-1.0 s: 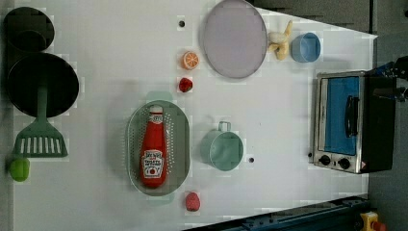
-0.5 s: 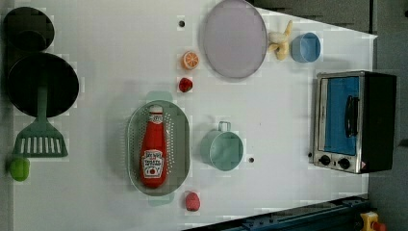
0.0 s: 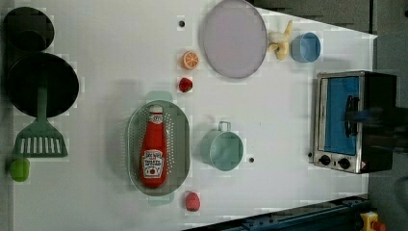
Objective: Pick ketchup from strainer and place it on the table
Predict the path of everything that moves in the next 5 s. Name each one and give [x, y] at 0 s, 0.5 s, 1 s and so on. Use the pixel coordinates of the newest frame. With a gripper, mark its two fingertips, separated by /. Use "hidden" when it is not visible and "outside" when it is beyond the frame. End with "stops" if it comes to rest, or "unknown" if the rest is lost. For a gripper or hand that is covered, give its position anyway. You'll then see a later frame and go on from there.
red ketchup bottle: [154, 149] [154, 149] [154, 149] [154, 149] [154, 149] [156, 149] [169, 153] [211, 129] [264, 105] [311, 102] [303, 117]
black robot gripper: [361, 130]/[347, 116] [251, 153]/[227, 151] [193, 157]/[170, 154] [173, 157]/[149, 155] [166, 159]/[139, 158] [167, 157]/[143, 156] [180, 162]/[156, 160] [222, 139]/[199, 136] [275, 115]/[253, 110] [320, 111]/[301, 103] [312, 126]/[294, 117]

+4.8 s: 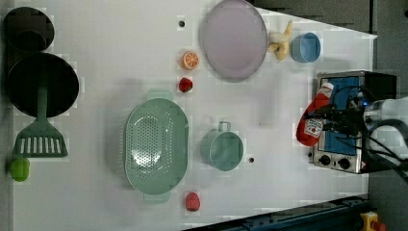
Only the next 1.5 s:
red ketchup bottle: [314, 116] [287, 119] [266, 121] [266, 121]
black robot gripper: [323, 126]/[304, 117] [296, 126]/[278, 118] [287, 124]/[269, 115] [332, 115]/[316, 99]

